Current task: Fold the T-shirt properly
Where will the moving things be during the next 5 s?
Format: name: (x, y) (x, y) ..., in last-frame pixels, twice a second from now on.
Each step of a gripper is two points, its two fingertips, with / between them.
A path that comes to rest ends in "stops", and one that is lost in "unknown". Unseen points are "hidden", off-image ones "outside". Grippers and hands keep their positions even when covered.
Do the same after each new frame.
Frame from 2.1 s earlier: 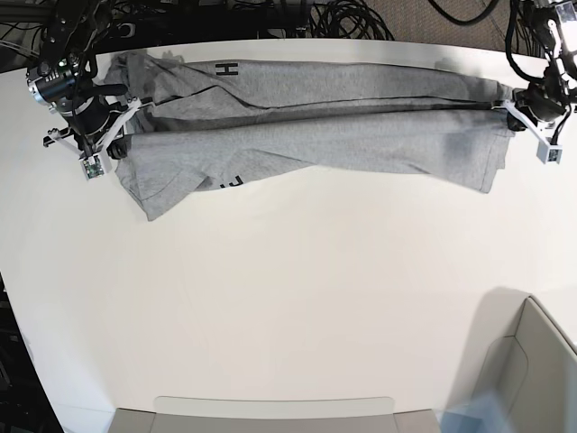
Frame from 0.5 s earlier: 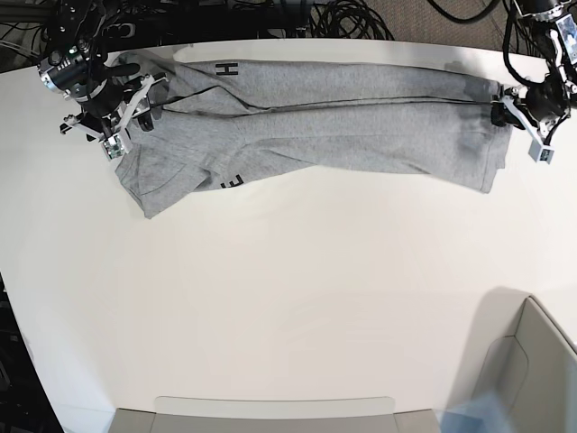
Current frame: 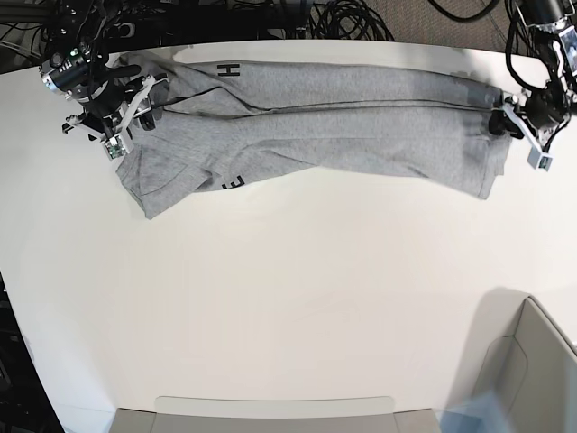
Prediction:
grey T-shirt: (303, 125) (310, 132) (321, 133) (332, 134) (346, 125) (337, 125) (332, 125) (327, 125) (321, 126) (314, 127) (313, 127)
robot's left gripper: (501, 124)/(483, 119) (488, 125)/(482, 125) (508, 136)/(505, 136) (527, 141)/(524, 141) (544, 132)/(541, 131) (512, 139)/(508, 138) (464, 123)/(460, 122) (434, 119)/(430, 118) (439, 130)/(435, 129) (398, 108)/(394, 106) (378, 108)/(364, 98)
robot's right gripper: (147, 127)/(127, 135) (145, 127)/(126, 135) (145, 129)/(126, 137) (146, 127)/(127, 135) (147, 129)/(127, 137) (147, 129)/(128, 137) (147, 131)/(127, 139) (164, 128)/(145, 137) (164, 130)/(145, 139) (165, 130)/(146, 138) (171, 129)/(152, 138)

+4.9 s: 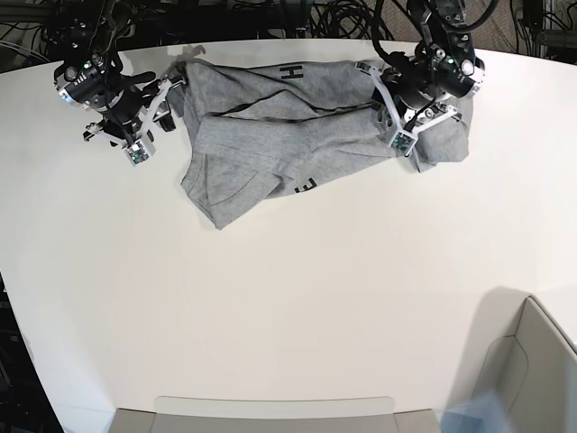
grey T-shirt: (313, 127) (315, 127) (316, 126) (316, 128) (324, 134) (329, 136) (329, 136) (332, 149) (340, 172) stops
robot's left gripper: (389, 110)/(374, 101) (371, 101)/(370, 101) (339, 102)/(338, 102) (346, 96)/(346, 96) (351, 104)/(340, 90) (348, 114)/(348, 114) (467, 129)/(467, 129) (433, 121)/(433, 121) (439, 186)/(438, 185) (496, 208)/(487, 207) (419, 214)/(406, 206)
robot's right gripper: (167, 129)/(149, 138) (198, 125)/(180, 136) (264, 134)/(255, 144) (270, 124)/(267, 127) (279, 124)/(274, 128) (286, 132)/(285, 133) (285, 132)/(284, 133) (288, 137)/(287, 138) (306, 155)/(305, 156) stops

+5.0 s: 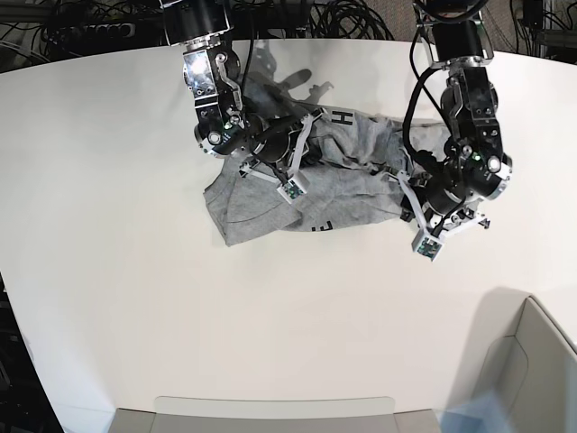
grey T-shirt: (342, 171) (342, 171) (342, 171) (342, 171) (340, 170) (338, 168) (335, 166) (330, 163) (316, 159) stops
robot's left gripper: (419, 214)/(406, 206) (417, 203)/(403, 197) (416, 194)/(403, 190) (422, 193)/(420, 193) (417, 194)/(415, 193) (394, 180)/(392, 179) (411, 201)/(398, 190) (471, 182)/(456, 175) (446, 159)/(437, 154) (436, 157)/(427, 152) (453, 158)/(444, 155)
robot's right gripper: (303, 154)/(302, 155) (302, 154)/(301, 154) (302, 153)/(301, 154) (302, 153)/(301, 154) (300, 153)/(299, 154) (299, 153)/(298, 154) (299, 153)/(298, 154) (283, 148)/(282, 148) (282, 148)/(281, 149) (283, 156)/(282, 156) (287, 156)/(286, 156)

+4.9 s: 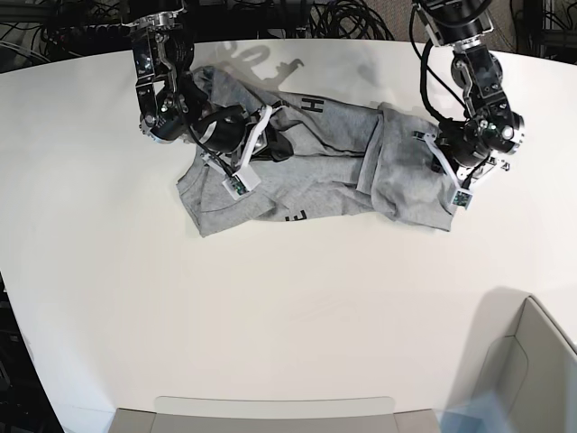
grey T-shirt: (316, 160) (335, 158) stops
robot's left gripper: (446, 159)/(437, 156) (469, 154)/(460, 152) (465, 153)/(456, 151) stops
robot's right gripper: (283, 156)/(282, 156) (294, 159)/(293, 159) (268, 174)/(256, 178) (249, 154)/(240, 154) (214, 154)/(204, 150) (209, 155)/(199, 146) (239, 142)/(229, 133) (218, 149)/(208, 138) (217, 146)/(208, 135) (252, 143)/(241, 133) (260, 154)/(249, 144)

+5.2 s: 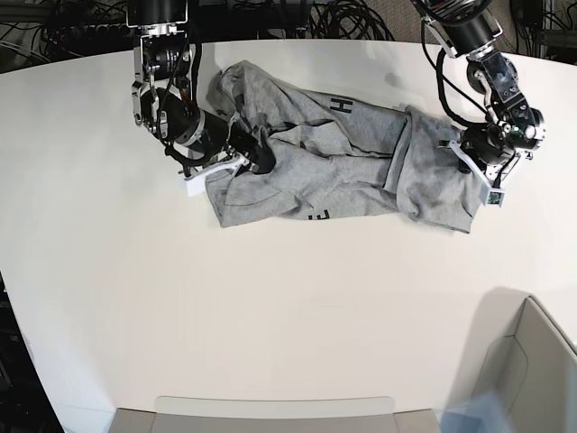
grey T-shirt: (339, 158) (340, 159) (298, 176) (271, 191) (283, 194) (319, 196) (332, 197) (334, 198) stops
robot's left gripper: (464, 152)/(456, 150) (467, 151)/(458, 149) (476, 159)/(466, 157) (498, 145)/(488, 144) (505, 141)/(496, 139) (505, 136)/(495, 135) (504, 131)/(495, 129) stops
robot's right gripper: (261, 163)/(251, 153) (261, 161)/(259, 159) (207, 189)/(205, 187) (154, 211)/(152, 209) (221, 215)/(219, 214) (304, 229)/(301, 229) (348, 228)/(345, 228) (362, 220)/(343, 226) (401, 229)/(381, 242) (376, 270)/(366, 275) (299, 222)/(298, 222)

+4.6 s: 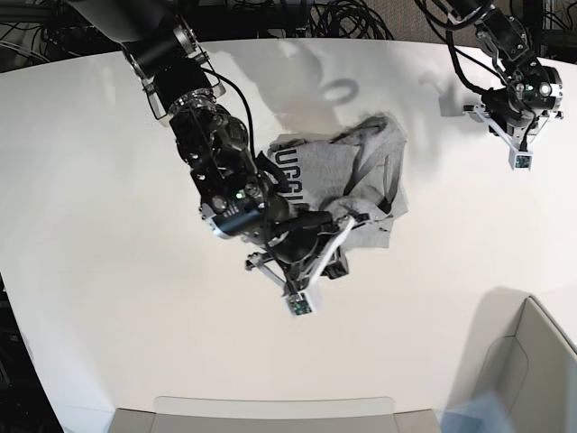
grey T-shirt: (337, 194) (337, 196) (337, 198) (339, 199) (341, 199) (341, 199) (342, 200) (348, 211) (355, 221) stops
robot's left gripper: (502, 126)/(493, 125) (502, 127)/(492, 126) (502, 127)/(492, 126) (501, 128)/(492, 127) (444, 178)/(440, 176) (362, 160)/(362, 160) (349, 130)/(349, 130) (408, 170)/(408, 169) (412, 212)/(411, 212) (408, 249)/(407, 249) (311, 203)/(310, 203)
robot's right gripper: (346, 273)/(345, 273) (291, 212)/(290, 212) (318, 229)/(317, 229) (358, 273)/(358, 273) (261, 272)/(260, 272) (234, 229)/(233, 229) (251, 201)/(250, 201) (295, 183)/(295, 183) (298, 173)/(298, 173) (210, 194)/(209, 194) (181, 185)/(180, 185)

